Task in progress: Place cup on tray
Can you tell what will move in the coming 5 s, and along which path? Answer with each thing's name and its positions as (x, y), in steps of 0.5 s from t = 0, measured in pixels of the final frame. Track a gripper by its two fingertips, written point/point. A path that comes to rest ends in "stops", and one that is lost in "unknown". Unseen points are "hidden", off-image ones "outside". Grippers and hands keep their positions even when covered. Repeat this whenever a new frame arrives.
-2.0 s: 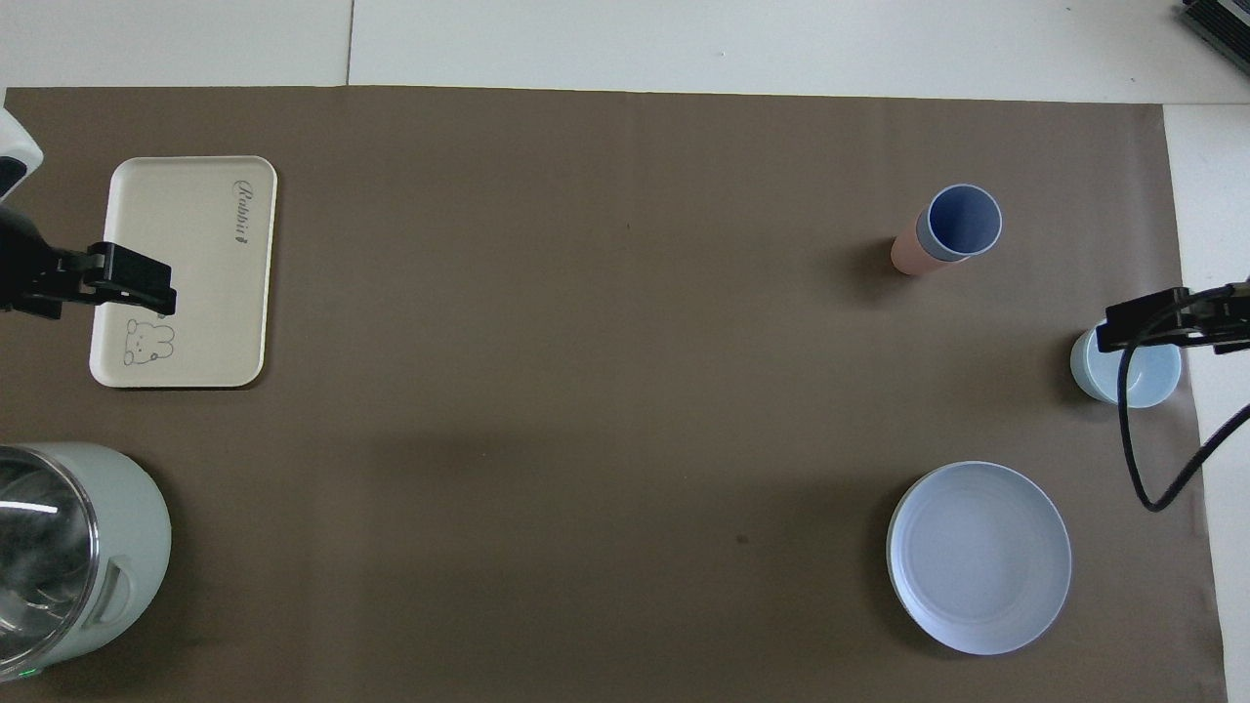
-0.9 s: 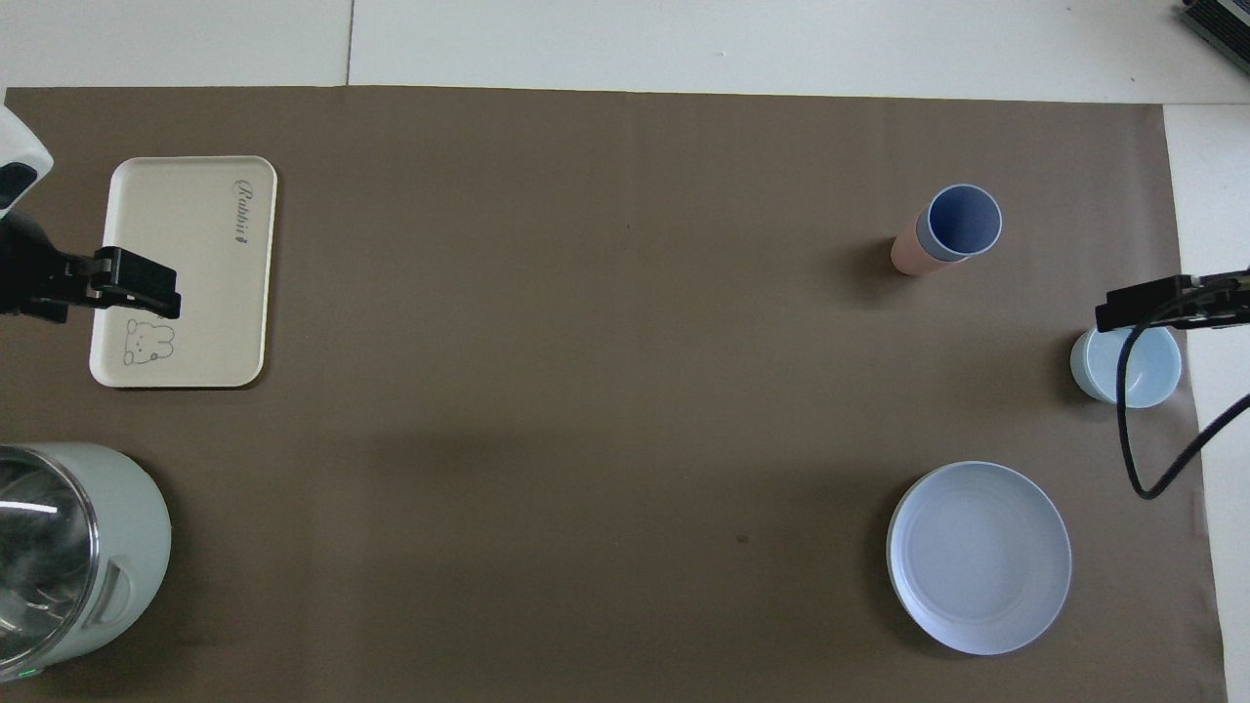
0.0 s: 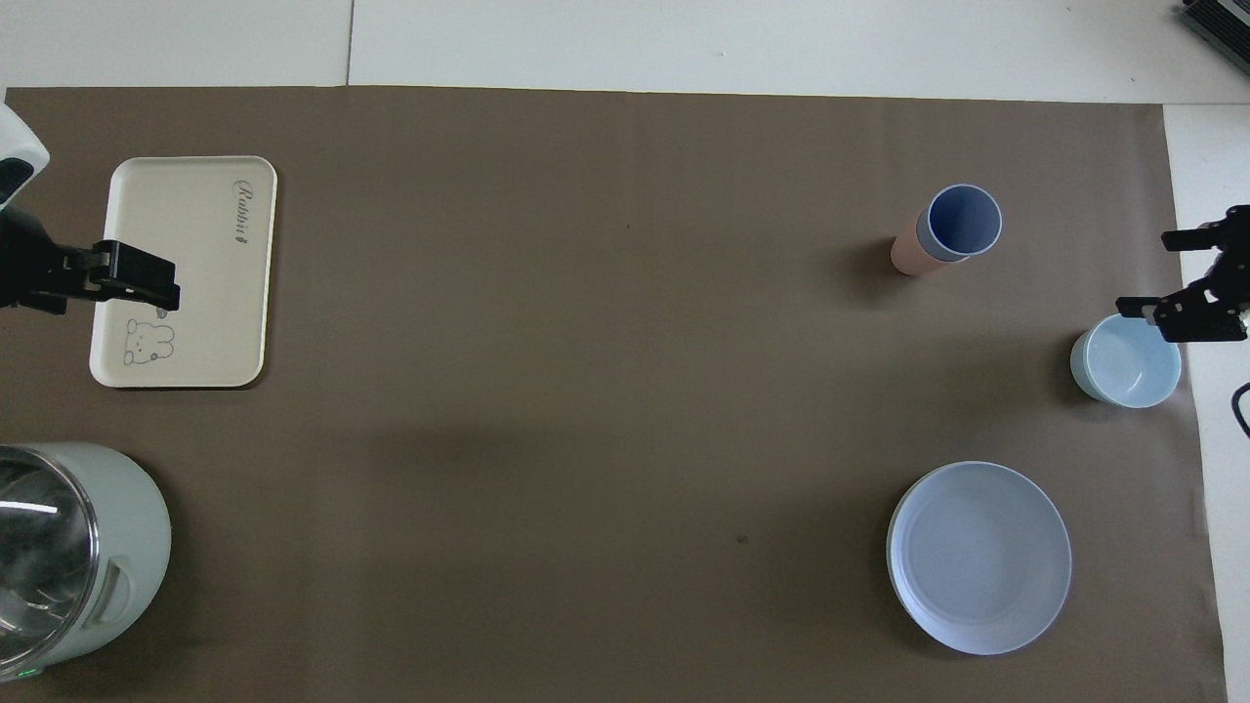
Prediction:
blue ribbed cup: (947, 230) (947, 230) (947, 230) (947, 227) (943, 219) (939, 223) (936, 227) (935, 222) (929, 197) (890, 158) (826, 156)
pink cup: (934, 238) (934, 238) (934, 238) (933, 237) (929, 233) (926, 235) (925, 236) (922, 233) (915, 215) (881, 191) (824, 195)
robot's left gripper: (167, 297)/(60, 301) (169, 298)/(62, 303) (166, 299)/(59, 303) (167, 299)/(61, 303) (168, 296)/(61, 301) (168, 295)/(62, 300) (167, 295)/(61, 299) (167, 292)/(61, 296) (178, 274)/(73, 279) (311, 229)/(225, 246) (490, 176)/(422, 216)
robot's right gripper: (1173, 243)/(1128, 304) (1067, 239)/(1043, 298) (988, 221)/(969, 277) (965, 211)/(946, 267) (955, 199)/(935, 256) (940, 202)/(921, 260) (928, 208)/(910, 266) (919, 210)/(902, 260) (922, 179)/(903, 230) (893, 149)/(858, 198) (820, 168)/(765, 207)

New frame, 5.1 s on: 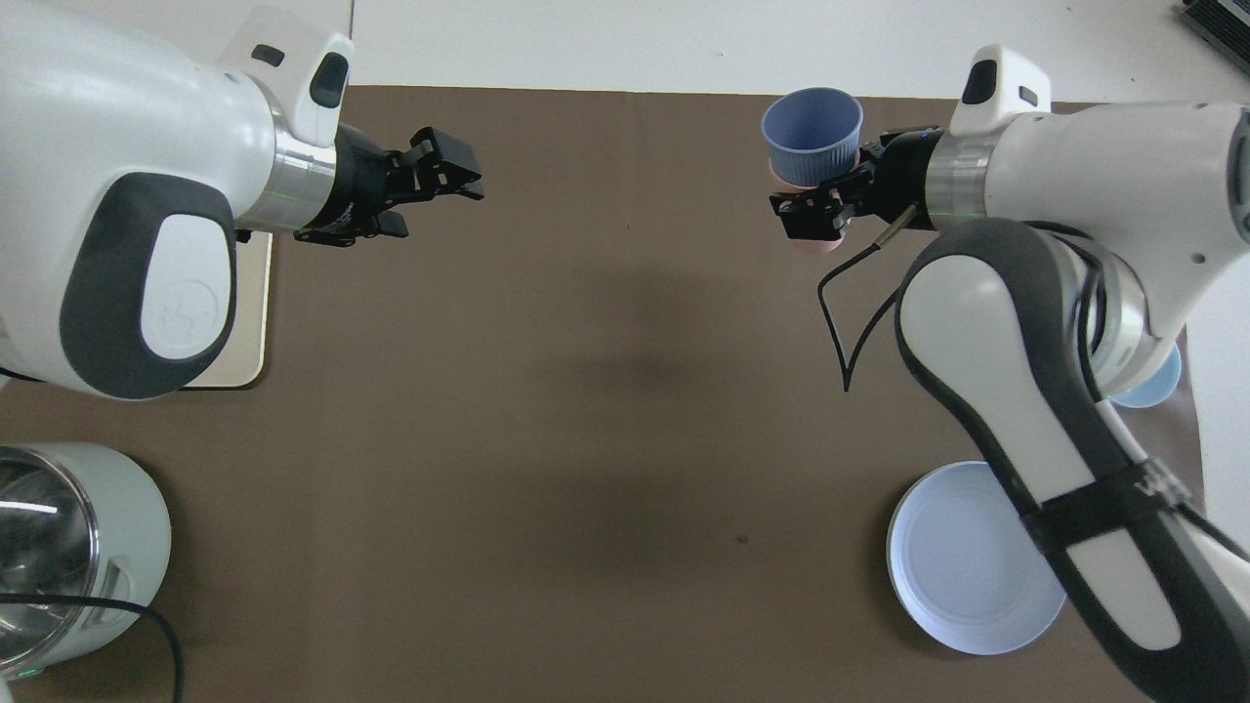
blue ribbed cup: (812, 158) (734, 200) (691, 232) (689, 230) (689, 232) (668, 205) (601, 150) (454, 107) (253, 98) (89, 185) (133, 215)
pink cup: (812, 197) (749, 237) (713, 268) (714, 268) (715, 270) (712, 267) (709, 263) (707, 262) (707, 261) (709, 258) (763, 220)
robot's left gripper: (514, 160)/(448, 204) (631, 149)/(585, 191) (639, 172)/(599, 205) (625, 207)/(623, 208) (627, 216)/(625, 218) (614, 191)/(612, 193) (541, 133)/(539, 135) (375, 72)/(373, 74) (155, 71)/(153, 73) (10, 156)/(7, 156) (62, 192)/(60, 193)
robot's right gripper: (802, 177)/(745, 216) (731, 223)/(673, 263) (724, 231)/(666, 272) (727, 232)/(669, 273) (729, 237)/(672, 279) (731, 232)/(673, 274) (731, 232)/(673, 273) (732, 232)/(674, 274) (732, 231)/(674, 273) (732, 229)/(673, 270) (794, 189)/(738, 233)

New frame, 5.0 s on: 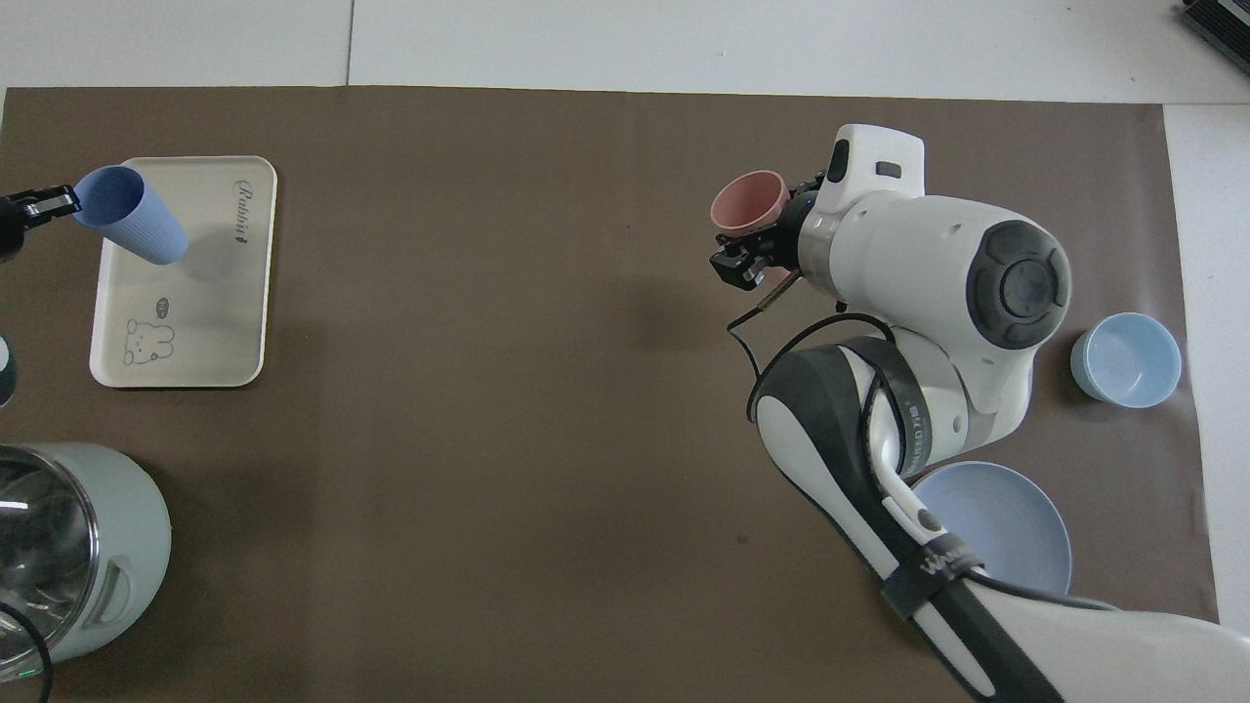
blue ribbed cup: (131, 215) (152, 220) (163, 224) stops
pink cup: (754, 223) (867, 194) (945, 199) (946, 207) (951, 214) (946, 221) (947, 230) stops
robot's left gripper: (61, 192)/(58, 193) (86, 201)/(83, 202) (105, 205)/(84, 210) (127, 189)/(56, 203) (137, 198)/(52, 202) (103, 310)/outside (81, 365)/outside (82, 363)/outside (91, 352)/outside (113, 335)/outside (114, 336)/(1, 338)
robot's right gripper: (782, 195)/(726, 239) (887, 160)/(842, 205) (952, 175)/(923, 218) (948, 183)/(924, 226) (947, 186)/(924, 235) (938, 194)/(916, 243) (948, 201)/(925, 257) (951, 196)/(929, 255) (978, 154)/(953, 217) (1036, 133)/(980, 186) (1114, 206)/(1022, 227)

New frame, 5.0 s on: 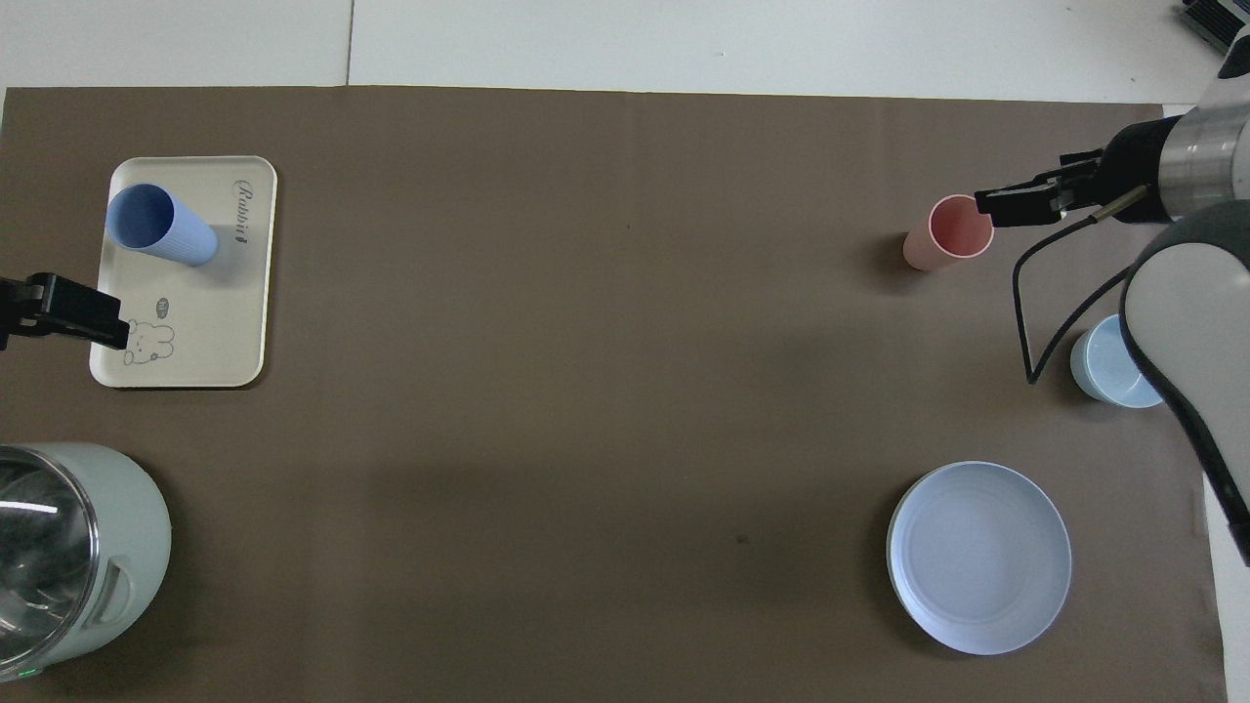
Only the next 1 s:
robot's right gripper: (1122, 213)/(1028, 232) outside/(1140, 341) outside/(1141, 351)

